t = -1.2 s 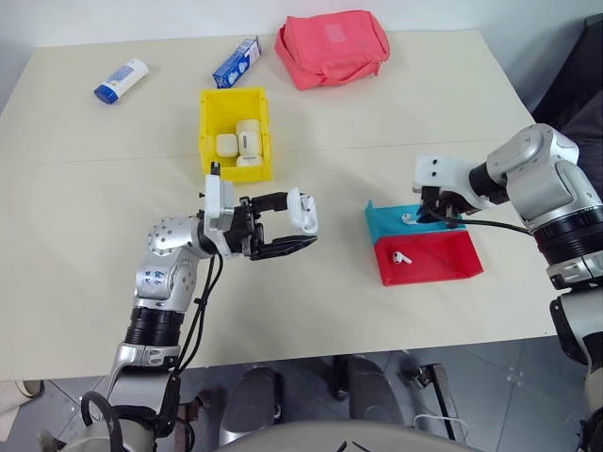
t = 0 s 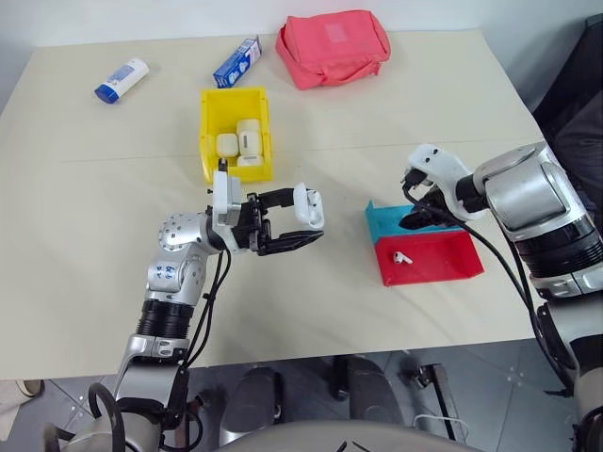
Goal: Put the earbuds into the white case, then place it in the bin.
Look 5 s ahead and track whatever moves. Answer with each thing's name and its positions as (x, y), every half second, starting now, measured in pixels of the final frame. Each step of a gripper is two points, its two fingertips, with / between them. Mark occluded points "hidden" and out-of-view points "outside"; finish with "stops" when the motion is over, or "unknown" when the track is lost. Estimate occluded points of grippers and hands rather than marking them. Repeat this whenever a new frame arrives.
white earbud charging case: (309, 207) (307, 211) (305, 214) (305, 215) (312, 210) (320, 206) (329, 201) (332, 204) (336, 209) (334, 211) (330, 207)
white earbud: hidden hidden hidden hidden (384, 187) (361, 192) (339, 197) (337, 207) (345, 218) (340, 221) (337, 217)
left gripper: (316, 193)/(324, 233) (314, 196)/(323, 237) (312, 200)/(321, 241) (312, 201)/(320, 242) (319, 196)/(325, 239) (329, 194)/(334, 236) (339, 191)/(342, 233) (341, 192)/(344, 234) (344, 197)/(347, 239) (341, 198)/(343, 242) (337, 194)/(337, 236)
right gripper: (400, 219)/(399, 225) (399, 218)/(398, 224) (401, 218)/(399, 223) (399, 211)/(396, 217) (385, 183)/(379, 193) (362, 188)/(356, 198) (339, 193)/(332, 202) (337, 202)/(330, 212) (344, 212)/(336, 225) (339, 214)/(333, 228) (345, 214)/(334, 235)

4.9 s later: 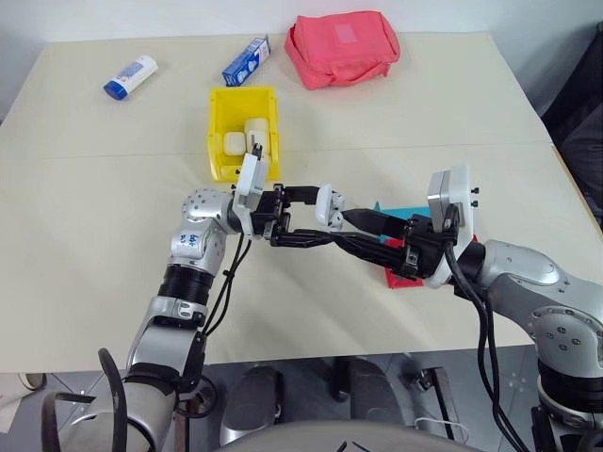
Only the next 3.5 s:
white earbud charging case: (330, 208) (332, 202) (333, 213) (333, 214) (327, 200) (318, 177) (271, 129) (238, 142)
left gripper: (336, 196)/(335, 237) (340, 188)/(342, 232) (340, 200)/(337, 238) (340, 197)/(339, 237) (332, 182)/(332, 221) (321, 160)/(324, 199) (267, 115)/(284, 144) (242, 90)/(269, 132)
right gripper: (341, 213)/(330, 234) (362, 218)/(351, 236) (368, 173)/(367, 178) (328, 195)/(326, 200) (374, 206)/(372, 210) (405, 201)/(390, 237) (418, 190)/(395, 234) (427, 184)/(403, 229)

